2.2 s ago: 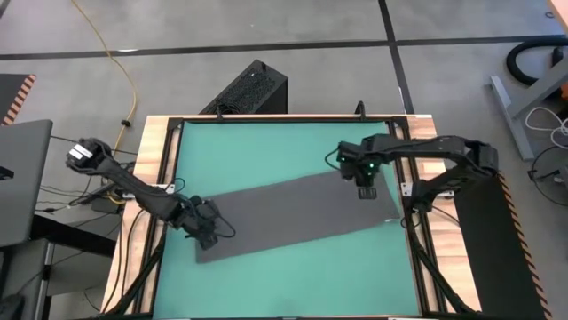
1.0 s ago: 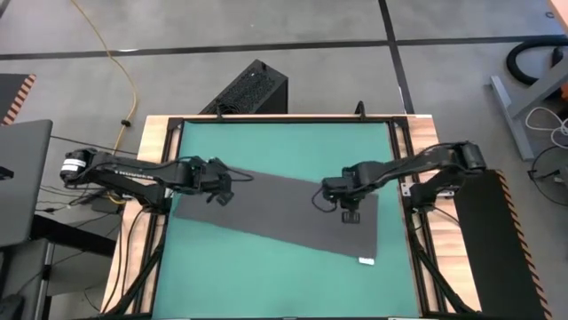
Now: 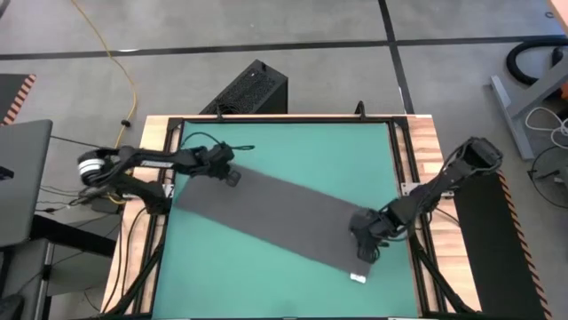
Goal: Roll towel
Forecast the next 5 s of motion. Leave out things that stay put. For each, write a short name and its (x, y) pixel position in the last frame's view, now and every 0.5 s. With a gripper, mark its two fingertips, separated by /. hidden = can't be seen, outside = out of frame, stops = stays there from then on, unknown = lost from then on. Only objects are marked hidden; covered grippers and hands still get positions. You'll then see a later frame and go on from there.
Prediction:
gray towel: (277, 216) (278, 215) (275, 214) (273, 212) (271, 211) (264, 210) (258, 210) (253, 210) (253, 210) (247, 209) (233, 206)
robot's left gripper: (228, 170)/(228, 170) (245, 141)/(245, 141) (236, 177)/(236, 177) (232, 166)/(232, 166) (241, 151)/(241, 151) (246, 182)/(246, 182) (235, 175)/(235, 175) (237, 170)/(237, 170) (260, 212)/(260, 212) (252, 217)/(252, 217) (224, 210)/(224, 210)
robot's right gripper: (358, 248)/(359, 242) (349, 236)/(350, 230) (355, 222)/(355, 216) (349, 242)/(350, 236) (336, 254)/(335, 248) (329, 245)/(327, 239) (307, 265)/(304, 259) (307, 260)/(304, 253) (305, 235)/(303, 228) (299, 238)/(298, 232) (312, 268)/(310, 261)

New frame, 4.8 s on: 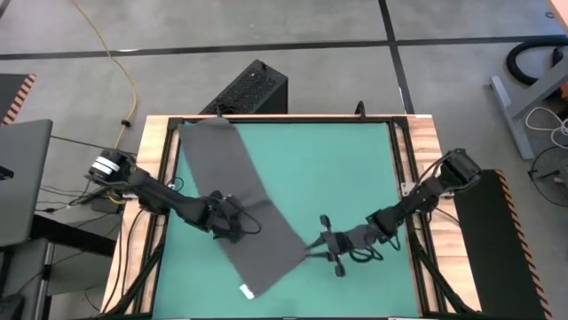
gray towel: (237, 208) (227, 204) (227, 204) (227, 204) (228, 216) stops
robot's left gripper: (233, 215)/(233, 215) (236, 203)/(236, 203) (256, 242)/(256, 242) (252, 262)/(252, 268) (244, 292)/(244, 295) (250, 271)/(250, 271) (247, 277)/(246, 281) (236, 288)/(235, 295) (234, 288)/(233, 295) (234, 290)/(232, 297) (236, 311)/(234, 318)
robot's right gripper: (307, 257)/(305, 251) (320, 279)/(317, 272) (323, 278)/(320, 272) (301, 246)/(299, 240) (274, 246)/(272, 241) (280, 260)/(277, 254) (287, 286)/(279, 278) (287, 290)/(278, 284) (280, 289)/(273, 285) (278, 283)/(277, 282) (279, 280)/(278, 280)

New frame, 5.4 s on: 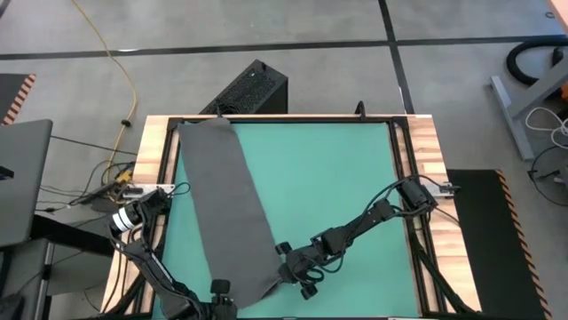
robot's left gripper: (234, 311)/(234, 318) (235, 314)/outside (233, 312)/outside (228, 307)/(228, 308) (229, 309)/(229, 309) outside outside (220, 315)/(220, 318) (257, 310)/(257, 310) (257, 298)/(257, 298) (260, 288)/(260, 288)
robot's right gripper: (280, 284)/(280, 283) (281, 285)/(280, 284) (281, 285)/(280, 284) (283, 286)/(283, 286) (287, 290)/(287, 289) (287, 298)/(287, 297) (284, 291)/(284, 290) (286, 282)/(286, 282) (284, 275)/(285, 274) stops

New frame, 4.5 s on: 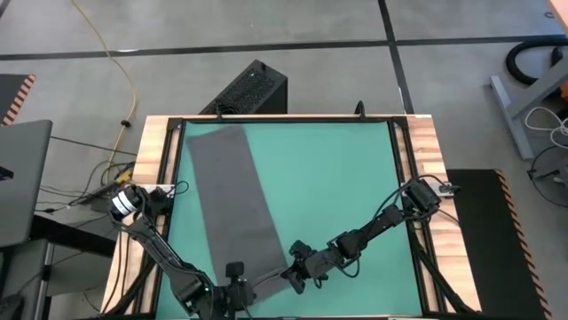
robot's left gripper: (257, 298)/(257, 298) (260, 288)/(260, 288) (256, 282)/(256, 282) (253, 279)/(253, 279) (253, 279)/(253, 279) (257, 281)/(257, 281) (257, 275)/(257, 280) (245, 291)/(244, 301) (237, 295)/(235, 310) (232, 294)/(232, 302) (234, 315)/(234, 315)
robot's right gripper: (286, 275)/(287, 275) (287, 275)/(287, 274) (286, 275)/(287, 272) (293, 270)/(295, 261) (301, 294)/(294, 284) (294, 290)/(287, 279) (294, 284)/(288, 273) (292, 279)/(289, 274) (291, 277)/(289, 272) (293, 279)/(292, 278) (294, 289)/(294, 289)

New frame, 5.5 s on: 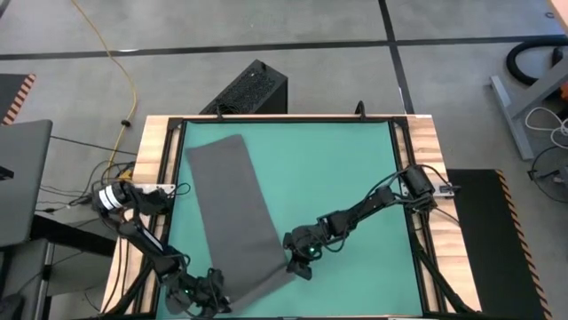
robot's left gripper: (230, 308)/(229, 311) (227, 296)/(227, 299) (262, 295)/(262, 295) (257, 288)/(257, 288) (255, 284)/(255, 284) (255, 285)/(255, 285) (255, 285)/(255, 285) (254, 285)/(254, 285) (258, 282)/(258, 282) (273, 276)/(273, 276) (286, 274)/(286, 274)
robot's right gripper: (287, 270)/(287, 269) (287, 263)/(288, 262) (287, 262)/(287, 261) (288, 266)/(289, 262) (291, 266)/(289, 254) (294, 284)/(287, 272) (292, 279)/(286, 267) (291, 272)/(291, 271) (298, 281)/(298, 280) (297, 266)/(297, 265) (296, 259)/(296, 258)

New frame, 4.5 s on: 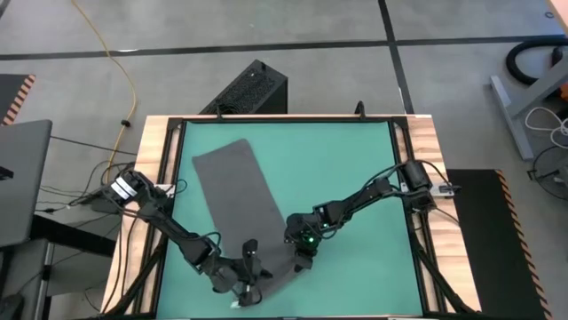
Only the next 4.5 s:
gray towel: (246, 221) (246, 220) (246, 219) (246, 219) (246, 219) (246, 219) (250, 221) (254, 223) (257, 224) (258, 226)
robot's left gripper: (273, 276)/(273, 276) (286, 274)/(286, 274) (282, 270)/(282, 270) (281, 270)/(281, 270) (279, 267)/(279, 267) (279, 267)/(279, 267) (280, 266)/(280, 266) (282, 266)/(282, 266) (278, 283)/(278, 283) (277, 286)/(277, 286)
robot's right gripper: (297, 266)/(297, 265) (296, 259)/(296, 258) (295, 259)/(296, 257) (298, 253)/(300, 247) (303, 271)/(298, 261) (299, 264)/(294, 256) (302, 262)/(301, 259) (315, 278)/(315, 277) (310, 269)/(310, 268) (313, 275)/(312, 272)

